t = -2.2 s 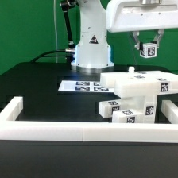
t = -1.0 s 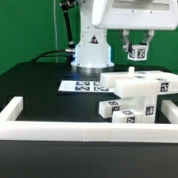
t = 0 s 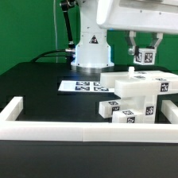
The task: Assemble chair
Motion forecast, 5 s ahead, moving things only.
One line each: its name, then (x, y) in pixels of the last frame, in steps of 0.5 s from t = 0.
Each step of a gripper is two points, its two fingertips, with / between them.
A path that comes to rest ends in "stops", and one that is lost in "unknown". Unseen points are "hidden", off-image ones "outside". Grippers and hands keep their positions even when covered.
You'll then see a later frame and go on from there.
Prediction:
white cube nut with marker tags: (145, 57) (149, 61) (148, 63) (148, 66) (148, 67) (147, 69) (147, 70) (146, 70) (146, 70) (145, 70) (144, 70)
gripper: (139, 55)/(150, 56) (140, 59)/(152, 59) (139, 62)/(150, 62) (139, 63)/(151, 64) (141, 64)/(152, 64) (139, 67)/(150, 67) (138, 67)/(150, 67) (138, 67)/(150, 67) (138, 67)/(151, 68) (138, 67)/(152, 68) (139, 67)/(151, 68)

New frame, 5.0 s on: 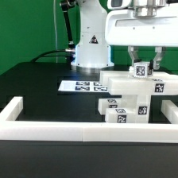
gripper: (139, 67)/(151, 68) (140, 67)/(153, 68) (134, 67)/(161, 70) (132, 68)/(162, 69) (132, 67)/(161, 68) (133, 67)/(155, 68) (138, 67)/(150, 68) (136, 68)/(150, 68) (137, 68)/(150, 69) (139, 68)/(150, 69) (141, 68)/(147, 69)

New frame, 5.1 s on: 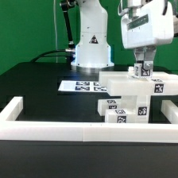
white cube nut with marker tags: (143, 71) (144, 72) (145, 72) (145, 72) (144, 72) (144, 72) (144, 71) (144, 71) (145, 72) (147, 72) (148, 72)
white chair assembly with marker tags: (137, 95) (138, 96) (138, 96) (138, 96) (138, 96) (138, 96) (138, 96) (138, 96) (139, 97) (141, 97) (142, 97)
gripper: (141, 68)/(147, 69) (144, 69)/(145, 69) (143, 69)/(152, 70) (139, 69)/(161, 70) (134, 70)/(163, 70) (129, 69)/(160, 70) (137, 69)/(151, 70) (137, 69)/(151, 70) (140, 69)/(150, 70) (144, 70)/(148, 70) (148, 70)/(148, 70)

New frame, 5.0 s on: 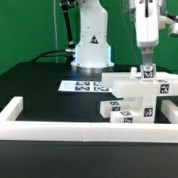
gripper: (148, 70)/(148, 70) (147, 69)/(157, 70) (140, 69)/(164, 70) (134, 69)/(162, 70) (141, 69)/(154, 70) (143, 69)/(152, 70) (145, 70)/(150, 70) (148, 70)/(147, 70) (151, 70)/(147, 71) (150, 68)/(155, 70) (144, 69)/(159, 70)

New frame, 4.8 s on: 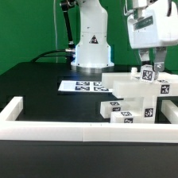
gripper: (147, 69)/(157, 70) (138, 70)/(162, 71) (134, 71)/(162, 72) (141, 71)/(154, 72) (142, 71)/(152, 72) (145, 71)/(150, 72) (150, 71)/(151, 72) (153, 72)/(149, 73) (155, 72)/(148, 74) (156, 72)/(148, 74) (153, 71)/(155, 73)

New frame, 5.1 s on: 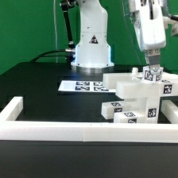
gripper: (152, 71)/(155, 73) (143, 72)/(159, 73) (137, 72)/(162, 73) (137, 73)/(167, 73) (138, 74)/(170, 73) (135, 74)/(166, 73) (138, 74)/(165, 73) (140, 73)/(162, 72) (145, 73)/(157, 73) stops

